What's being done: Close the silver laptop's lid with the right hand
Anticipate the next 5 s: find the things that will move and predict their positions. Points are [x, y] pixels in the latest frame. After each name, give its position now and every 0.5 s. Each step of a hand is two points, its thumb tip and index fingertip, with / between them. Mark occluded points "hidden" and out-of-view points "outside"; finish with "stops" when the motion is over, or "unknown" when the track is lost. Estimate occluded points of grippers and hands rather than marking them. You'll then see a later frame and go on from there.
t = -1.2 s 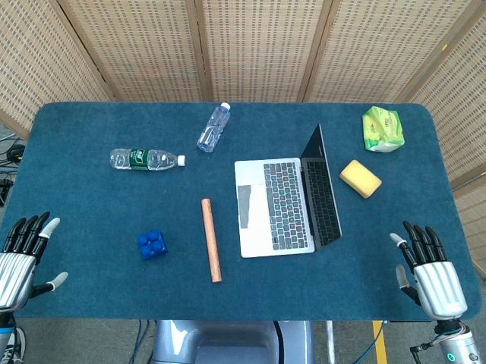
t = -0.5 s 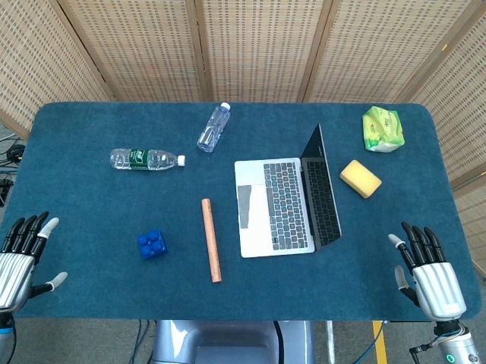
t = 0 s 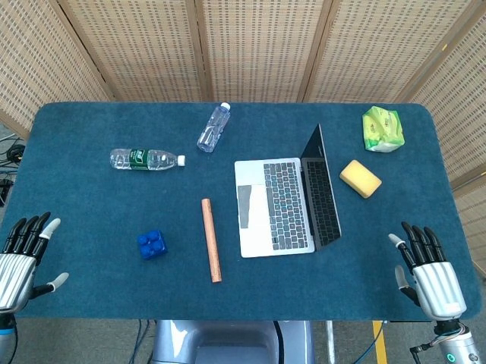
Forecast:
silver laptop: [287, 200] [287, 200] [287, 200] [287, 200] [287, 200] [287, 200] [287, 200] [287, 200] [286, 201] [281, 202] [275, 204]
left robot hand: [67, 275]/[58, 221] [67, 275]/[58, 221] [68, 275]/[62, 221] [68, 275]/[61, 221] [68, 275]/[60, 221] [70, 275]/[62, 221] [71, 275]/[64, 221] [73, 276]/[67, 222] [74, 276]/[69, 222] stops
right robot hand: [398, 267]/[390, 235] [398, 267]/[390, 235] [401, 263]/[395, 231] [405, 262]/[392, 227] [407, 258]/[388, 223] [403, 248]/[383, 217] [393, 242]/[372, 214] [380, 236]/[358, 211] [363, 231]/[340, 207] [348, 232]/[324, 210] [333, 237]/[307, 217]

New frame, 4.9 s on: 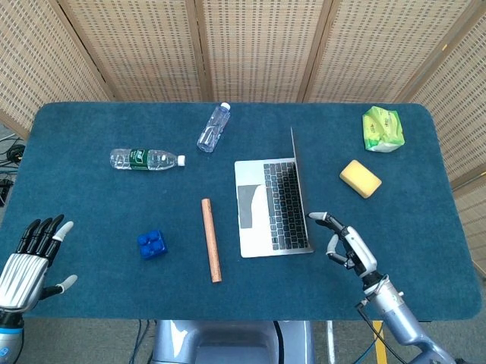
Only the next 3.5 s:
right robot hand: [336, 236]/[310, 215] [321, 242]/[294, 223] [301, 249]/[274, 231] [289, 249]/[264, 234] [281, 253]/[256, 240] [278, 256]/[253, 244] [283, 256]/[259, 243] [298, 256]/[276, 240]

